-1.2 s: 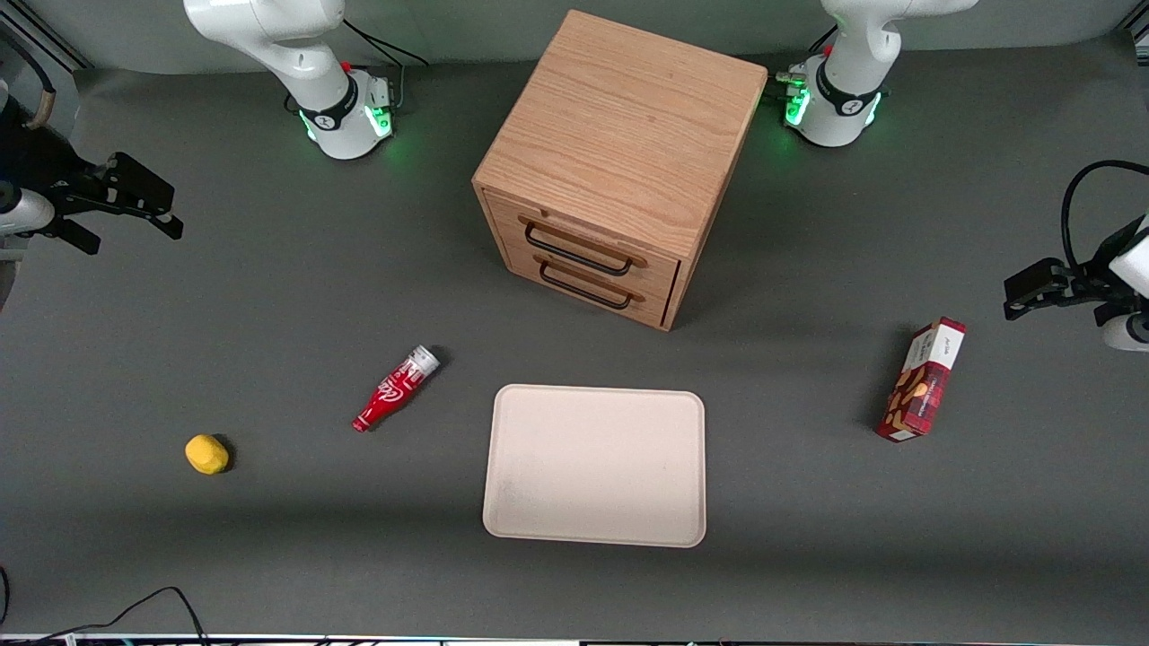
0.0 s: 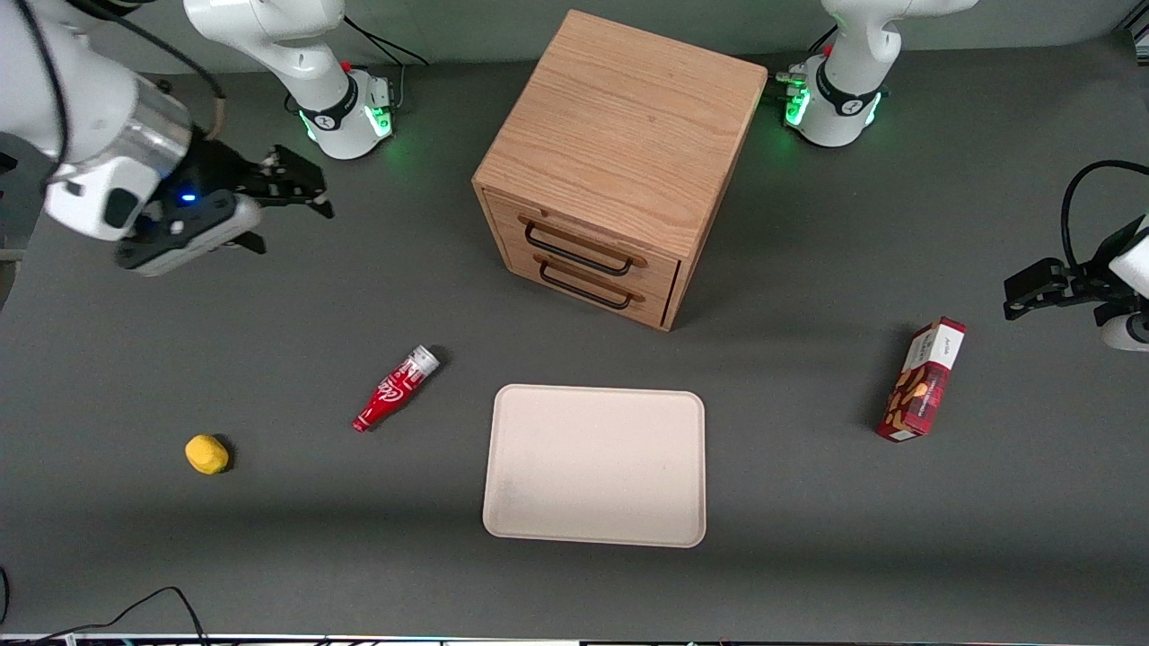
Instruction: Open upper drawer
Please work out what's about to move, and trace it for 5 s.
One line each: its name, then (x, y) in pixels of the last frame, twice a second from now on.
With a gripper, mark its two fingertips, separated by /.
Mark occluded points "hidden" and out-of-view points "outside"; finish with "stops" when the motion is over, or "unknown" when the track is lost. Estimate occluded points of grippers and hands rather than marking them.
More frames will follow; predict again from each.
upper wooden drawer: (605, 181) (605, 181) (605, 181) (605, 181) (605, 181) (605, 181) (605, 181) (603, 186) (596, 201) (585, 226) (572, 255)
gripper: (265, 246)/(328, 214) (349, 261)/(405, 223) (447, 292)/(494, 251) (510, 305)/(552, 264) (538, 291)/(575, 248) (541, 289)/(575, 244) (547, 292)/(579, 248) (545, 299)/(575, 254) (534, 316)/(565, 270) (506, 344)/(537, 298) (484, 374)/(517, 328)

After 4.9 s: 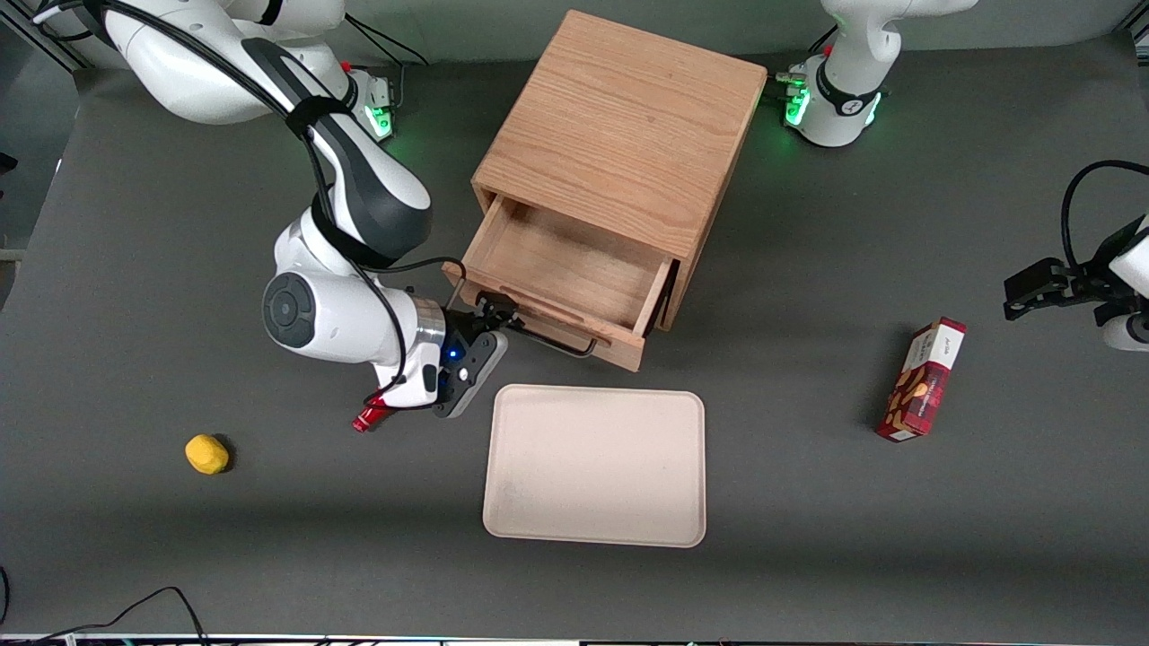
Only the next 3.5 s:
upper wooden drawer: (573, 253) (567, 267) (558, 288) (549, 307) stops
gripper: (487, 370)/(520, 324) (481, 384)/(514, 340) (467, 412)/(500, 366) (454, 425)/(487, 379) (450, 411)/(488, 368) (283, 346)/(339, 304) (58, 270)/(134, 251) (10, 262)/(83, 259)

